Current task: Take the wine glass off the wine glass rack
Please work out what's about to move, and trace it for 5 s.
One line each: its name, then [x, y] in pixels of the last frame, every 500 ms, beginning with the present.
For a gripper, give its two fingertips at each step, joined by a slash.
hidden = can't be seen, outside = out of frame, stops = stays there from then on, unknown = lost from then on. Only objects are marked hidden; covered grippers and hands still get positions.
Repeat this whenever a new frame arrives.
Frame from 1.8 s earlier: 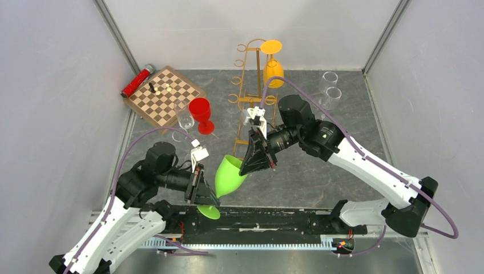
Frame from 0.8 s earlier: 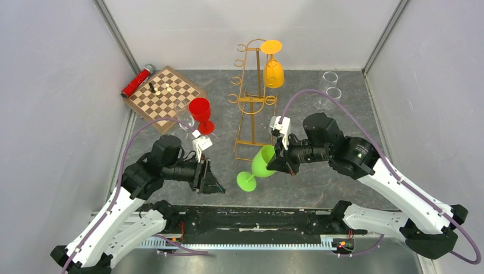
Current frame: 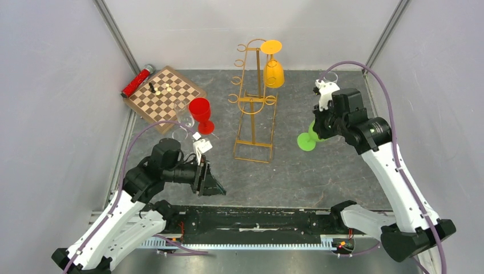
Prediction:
green wine glass: [314, 134] [330, 131] [336, 128] [334, 124] stops
robot's right gripper: [314, 128]/[314, 128] [332, 122]/[332, 122] [332, 120]/[332, 120] [330, 115]/[330, 115] [328, 115]/[330, 114] [329, 89]/[340, 88] [310, 67]/[321, 68] [294, 48]/[302, 52] [284, 45]/[289, 51] [280, 45]/[283, 50] [281, 44]/[281, 45]

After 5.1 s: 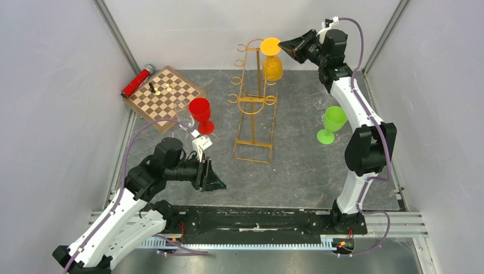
orange wine glass: [272, 61] [272, 56] [272, 56] [277, 58] [280, 57] [289, 59] [299, 74] [294, 108] [284, 132] [268, 144] [250, 150]
robot's left gripper: [222, 182]/[225, 186] [222, 183]/[225, 186] [222, 183]/[225, 186] [222, 183]/[225, 186] [222, 183]/[225, 186] [221, 183]/[226, 186] [221, 183]/[226, 186] [223, 179]/[229, 182] [224, 174]/[230, 176] [228, 170]/[233, 170] [232, 165]/[236, 162]
robot's right gripper: [281, 44]/[281, 44] [281, 39]/[281, 39] [282, 39]/[282, 39] [289, 42]/[289, 42] [291, 40]/[291, 40] [299, 44]/[299, 44] [306, 64]/[306, 64] [297, 104]/[297, 104] [283, 136]/[283, 135] [270, 154]/[271, 154] [253, 165]/[253, 165]

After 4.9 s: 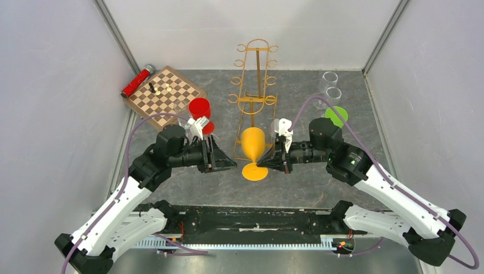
orange wine glass: [253, 151] [240, 149] [230, 149] [231, 148] [232, 149] [234, 156] [234, 166] [231, 172] [228, 179] [226, 182] [226, 183]
robot's left gripper: [231, 166]/[236, 164] [232, 167]/[237, 163] [234, 168]/[239, 163] [237, 166]/[237, 166] [236, 167]/[237, 167] [234, 177]/[234, 177] [229, 190]/[229, 191] [224, 200]/[224, 201] [222, 202]/[222, 203] stops
robot's right gripper: [257, 163]/[257, 163] [243, 167]/[243, 167] [232, 172]/[232, 171] [228, 172]/[228, 171] [229, 179]/[229, 166] [236, 170]/[239, 152] [243, 156]/[252, 139] [245, 157]/[251, 142] [245, 171]/[247, 158] [244, 176]/[242, 167] [240, 174]/[240, 174]

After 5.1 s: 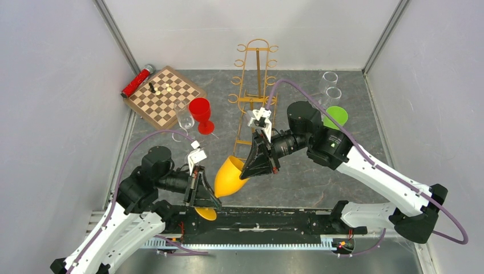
orange wine glass: [226, 183] [232, 184] [248, 179] [274, 162] [304, 147] [316, 146] [323, 146] stops
robot's left gripper: [222, 204]/[222, 204] [221, 198]/[223, 203] [221, 186]/[225, 192] [222, 179]/[228, 184] [223, 181]/[228, 186] [222, 183]/[227, 188] [223, 182]/[227, 188] [224, 182]/[228, 187] [224, 181]/[229, 187] [224, 181]/[230, 187] [220, 178]/[229, 183]
robot's right gripper: [240, 176]/[240, 175] [243, 178]/[243, 178] [257, 182]/[257, 182] [279, 164]/[279, 163] [302, 145]/[302, 145] [319, 137]/[320, 137] [318, 142]/[318, 142] [316, 142]/[317, 141] [313, 138]/[320, 136] [311, 125]/[331, 120] [308, 126]/[332, 120]

